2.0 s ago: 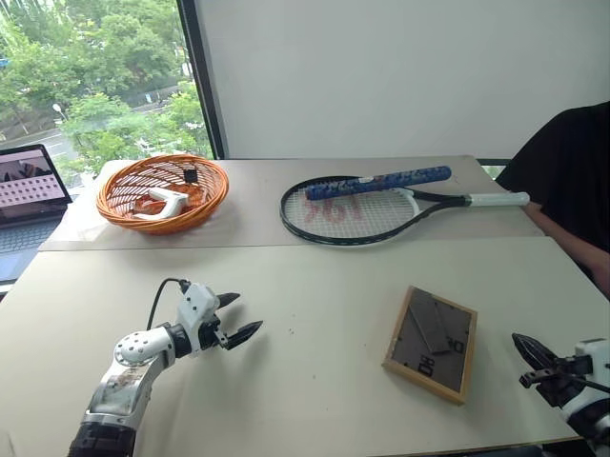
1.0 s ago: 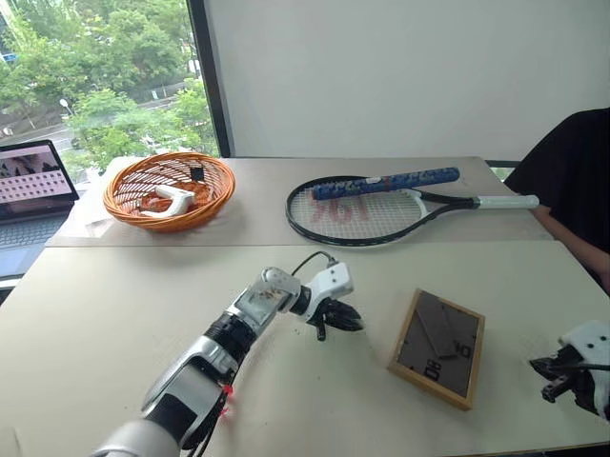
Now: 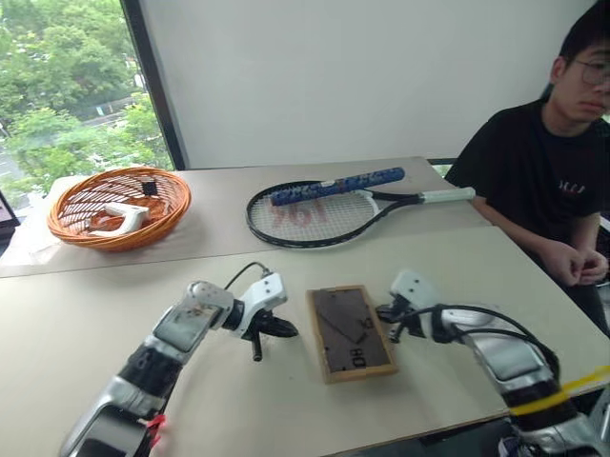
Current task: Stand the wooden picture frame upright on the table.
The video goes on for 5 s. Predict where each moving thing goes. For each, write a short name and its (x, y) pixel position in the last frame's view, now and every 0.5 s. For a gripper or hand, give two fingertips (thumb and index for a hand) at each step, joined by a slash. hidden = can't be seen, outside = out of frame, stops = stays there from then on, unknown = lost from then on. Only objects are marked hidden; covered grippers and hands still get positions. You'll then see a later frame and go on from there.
wooden picture frame: (351, 333) (343, 338) (349, 336) (337, 330) (337, 330) (340, 330) (347, 333) (355, 335) (358, 334) (335, 311) (313, 289)
left gripper: (298, 333)/(295, 329) (290, 341)/(287, 337) (312, 329)/(310, 326) (295, 336)/(293, 332) (299, 340)/(296, 336) (304, 342)/(300, 339) (311, 341)/(301, 345) (318, 340)/(303, 351) (331, 334)/(311, 348) (318, 321)/(303, 331) (305, 308)/(295, 314)
right gripper: (376, 312)/(377, 308) (363, 311)/(365, 308) (385, 352)/(387, 348) (374, 349)/(376, 346) (372, 327)/(374, 324) (371, 316)/(373, 312) (384, 328)/(385, 325) (396, 341)/(398, 338) (396, 343)/(398, 340) (387, 323)/(390, 320) (379, 303)/(382, 300)
hand on the left: (582, 261)/(579, 276) (607, 272)/(604, 288) outside outside outside outside outside outside outside outside outside

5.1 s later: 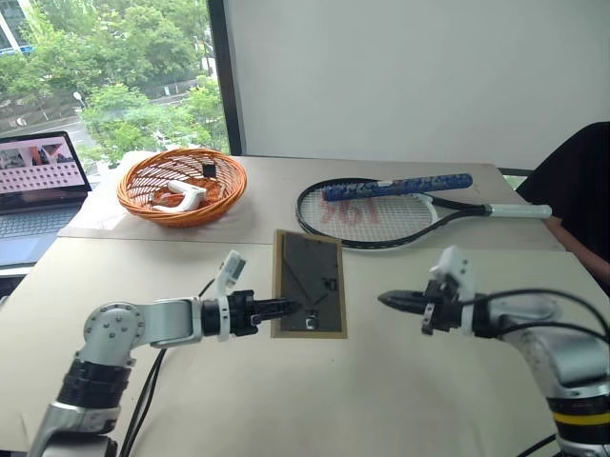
wooden picture frame: (309, 285) (309, 288) (305, 287) (298, 289) (299, 289) (301, 283) (309, 264) (323, 238) (328, 247) (327, 253) (327, 258)
left gripper: (302, 306)/(294, 310) (296, 308)/(289, 312) (292, 301)/(285, 306) (284, 301)/(277, 306) (284, 303)/(278, 307) (276, 290)/(269, 295) (258, 284)/(248, 276) (239, 290)/(225, 257) (237, 292)/(220, 261) (237, 294)/(217, 265) (236, 295)/(213, 269)
right gripper: (377, 299)/(380, 296) (318, 290)/(330, 262) (310, 312)/(320, 264) (346, 256)/(344, 263) (339, 232)/(342, 267) (327, 238)/(334, 264) (325, 252)/(332, 266) (320, 273)/(328, 270) (342, 291)/(353, 282) (362, 308)/(378, 291) (383, 325)/(403, 301)

